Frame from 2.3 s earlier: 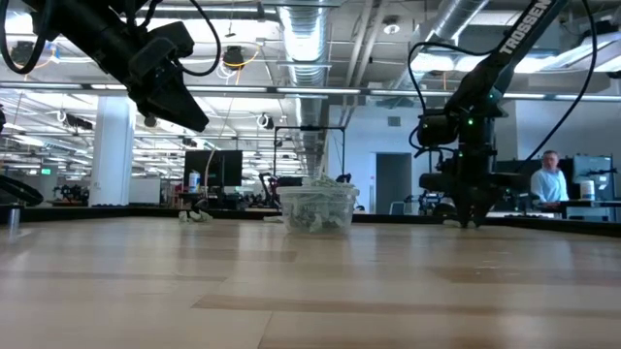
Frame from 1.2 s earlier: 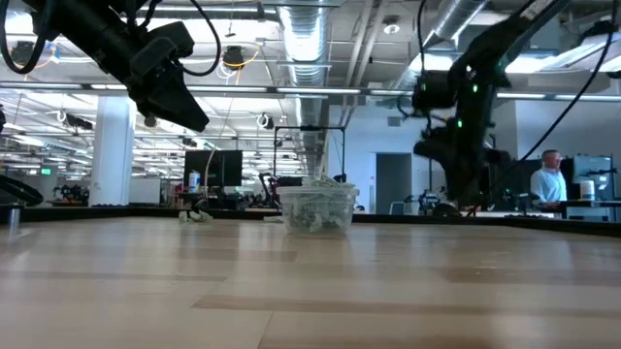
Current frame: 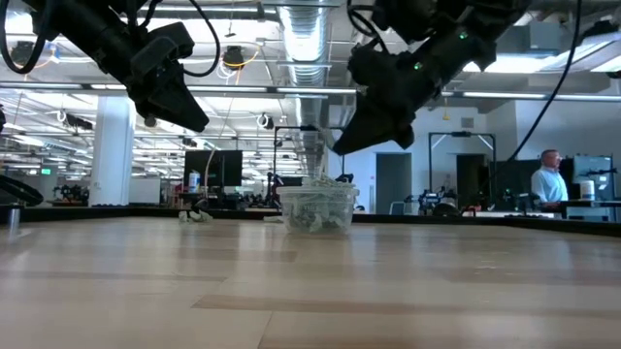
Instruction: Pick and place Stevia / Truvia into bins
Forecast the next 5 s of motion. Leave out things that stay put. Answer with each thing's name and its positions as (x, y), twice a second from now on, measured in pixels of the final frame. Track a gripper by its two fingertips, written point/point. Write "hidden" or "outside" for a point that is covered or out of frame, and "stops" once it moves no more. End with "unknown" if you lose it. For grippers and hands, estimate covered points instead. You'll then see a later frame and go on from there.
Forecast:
pale green sweetener packet: (326, 139) (323, 154) (324, 165) stops
pale green sweetener packet: (184, 216) (184, 216) (184, 216) (184, 216) (184, 216) (183, 216) (181, 216) (182, 207) (184, 191) (243, 140) (286, 142)
robot's left gripper: (204, 129)/(208, 123) (204, 129)/(207, 124) (204, 130)/(207, 124) (198, 134)/(207, 132) (173, 169)/(188, 164) (173, 205)/(191, 202) (170, 221)/(188, 221) (174, 220)/(181, 220) (176, 206)/(176, 206) (248, 131)/(248, 131) (275, 142)/(275, 142)
robot's right gripper: (337, 151)/(337, 151) (331, 161)/(332, 162) (333, 162)/(336, 165) (349, 127)/(352, 128) (368, 147)/(373, 147) (369, 147)/(374, 147) (369, 147)/(374, 147) (367, 145)/(372, 145) (365, 144)/(370, 144) stops

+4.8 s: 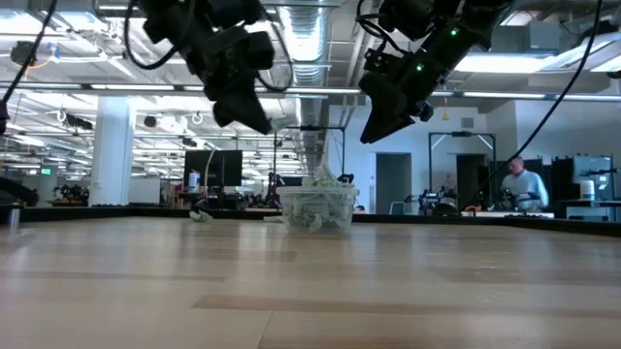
pale green sweetener packet: (280, 125) (295, 169) (295, 175) (296, 182) stops
robot's left gripper: (268, 131)/(268, 131) (280, 174)/(280, 174) (286, 175)/(287, 174) (265, 167)/(265, 163) (247, 132)/(247, 129) (224, 125)/(225, 122) (213, 125)/(213, 122) (211, 143)/(210, 142) (216, 137)/(215, 135) (220, 133)/(219, 130) (220, 132)/(220, 129)
robot's right gripper: (362, 141)/(367, 141) (363, 142)/(368, 142) (363, 142)/(368, 142) (355, 135)/(360, 137) (363, 117)/(370, 122) (345, 158)/(352, 161) (321, 178)/(329, 183) (324, 187)/(343, 194) (336, 197)/(353, 205) (329, 204)/(345, 211) (332, 205)/(348, 212)

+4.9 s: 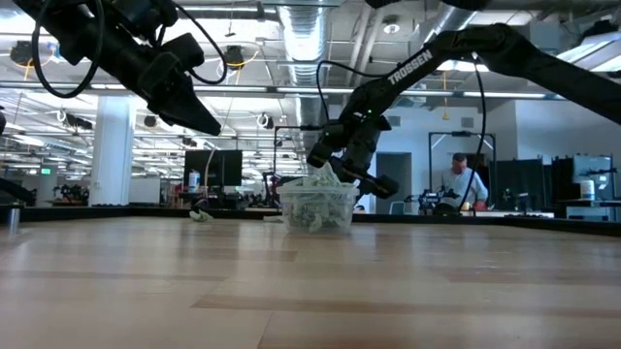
robot's left gripper: (220, 132)/(220, 129) (220, 132)/(220, 129) (220, 133)/(220, 129) (217, 137)/(217, 133) (217, 137)/(217, 134) (211, 146)/(210, 144) (211, 146)/(210, 144) (210, 147)/(211, 145) (208, 147)/(211, 146) (202, 155)/(207, 154) (202, 194)/(211, 192)
robot's right gripper: (331, 205)/(346, 213) (327, 197)/(339, 206) (340, 195)/(335, 197) (345, 197)/(333, 195) (337, 198)/(325, 196) (353, 204)/(343, 204) (359, 207)/(354, 209) (372, 203)/(370, 205) (374, 160)/(374, 160) (373, 140)/(373, 140) (379, 149)/(379, 149)

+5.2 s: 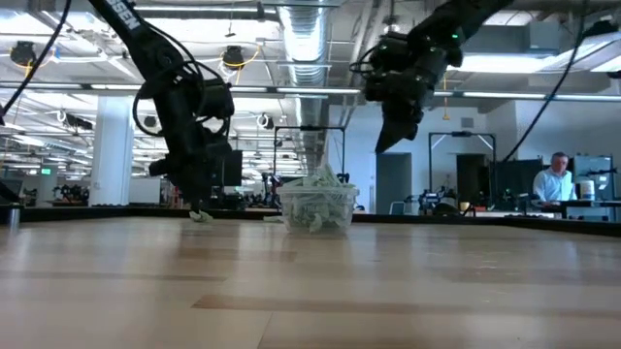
pale green sweetener packet: (201, 216) (201, 216) (199, 216) (201, 216) (219, 210) (247, 195) (296, 161) (306, 163) (301, 175) stops
robot's left gripper: (199, 206)/(207, 205) (193, 210)/(206, 208) (186, 212)/(200, 210) (190, 225)/(204, 223) (218, 215)/(219, 215) (240, 200)/(240, 200) (285, 162)/(285, 162) (300, 155)/(300, 155) (298, 162)/(298, 160) (299, 150)/(302, 149) (271, 180)/(274, 180)
robot's right gripper: (377, 152)/(377, 152) (378, 152)/(378, 152) (365, 152)/(365, 152) (363, 151)/(363, 151) (359, 147)/(359, 147) (351, 139)/(351, 139) (361, 149)/(361, 149) (360, 148)/(360, 148) (360, 148)/(360, 148) (364, 152)/(364, 152) (372, 172)/(372, 172)

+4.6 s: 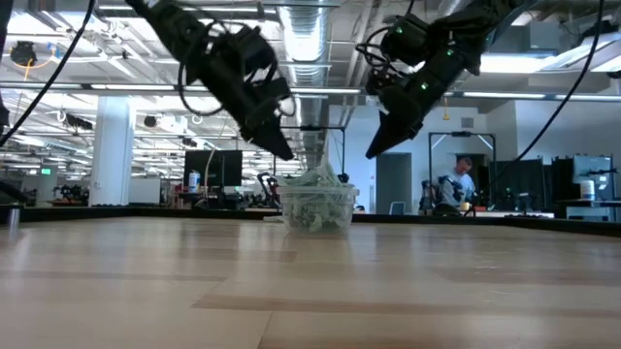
pale green sweetener packet: (276, 219) (276, 219) (276, 219) (276, 218) (284, 200) (312, 149) (323, 149) (325, 166) (324, 179) stops
robot's left gripper: (292, 157)/(295, 156) (272, 190)/(275, 190) (274, 214)/(276, 215) (272, 222)/(273, 224) (275, 209)/(275, 209) (306, 147)/(306, 147) (311, 153)/(311, 153) (308, 176)/(308, 176) (312, 175)/(312, 174) (320, 161)/(319, 156) (324, 141)/(334, 135)
robot's right gripper: (367, 157)/(367, 157) (368, 170)/(368, 170) (363, 165)/(363, 165) (363, 164)/(363, 164) (364, 165)/(364, 165) (375, 176)/(375, 176) (386, 190)/(386, 190) (386, 191)/(386, 191) (383, 189)/(383, 189) (383, 189)/(383, 189) (389, 196)/(389, 196)

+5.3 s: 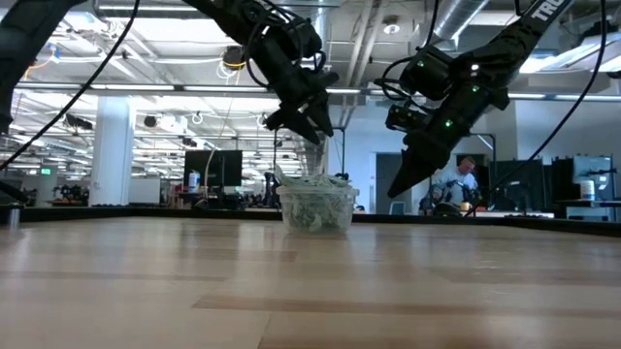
robot's left gripper: (320, 143)/(331, 137) (319, 188)/(332, 183) (322, 199)/(336, 193) (316, 216)/(331, 215) (327, 211)/(342, 207) (327, 211)/(343, 206) (299, 203)/(308, 208) (313, 189)/(321, 189) (322, 176)/(329, 171) (386, 127)/(390, 115) (414, 107)/(417, 92)
robot's right gripper: (388, 195)/(388, 195) (385, 193)/(385, 193) (385, 193)/(385, 193) (386, 194)/(386, 194) (388, 195)/(388, 195) (387, 194)/(387, 194) (394, 200)/(394, 200) (394, 201)/(394, 201) (377, 184)/(377, 184) (371, 177)/(371, 177) (373, 171)/(373, 171)

